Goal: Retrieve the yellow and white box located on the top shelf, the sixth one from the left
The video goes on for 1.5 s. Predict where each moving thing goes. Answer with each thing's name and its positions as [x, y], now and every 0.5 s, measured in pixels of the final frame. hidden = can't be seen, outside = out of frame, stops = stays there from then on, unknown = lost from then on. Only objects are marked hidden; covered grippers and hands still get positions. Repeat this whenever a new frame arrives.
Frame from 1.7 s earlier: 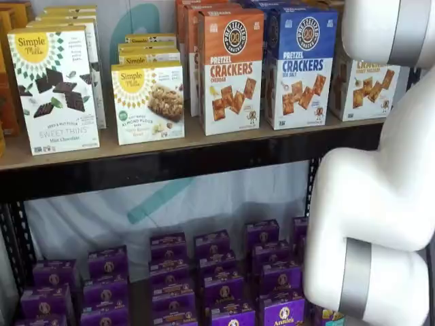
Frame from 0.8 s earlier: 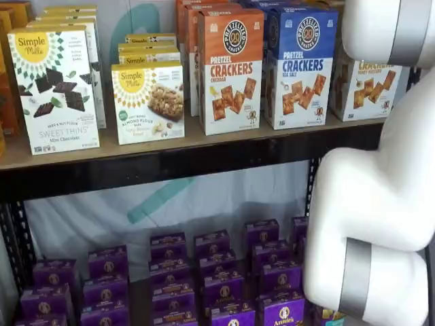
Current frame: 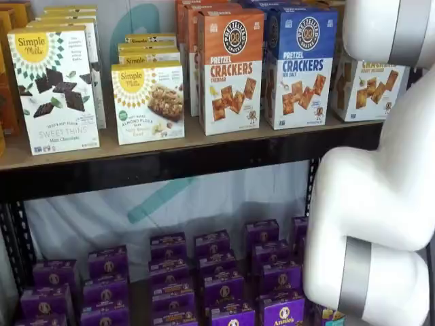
yellow and white pretzel crackers box: [374, 63] [377, 62] [381, 72] [385, 82]

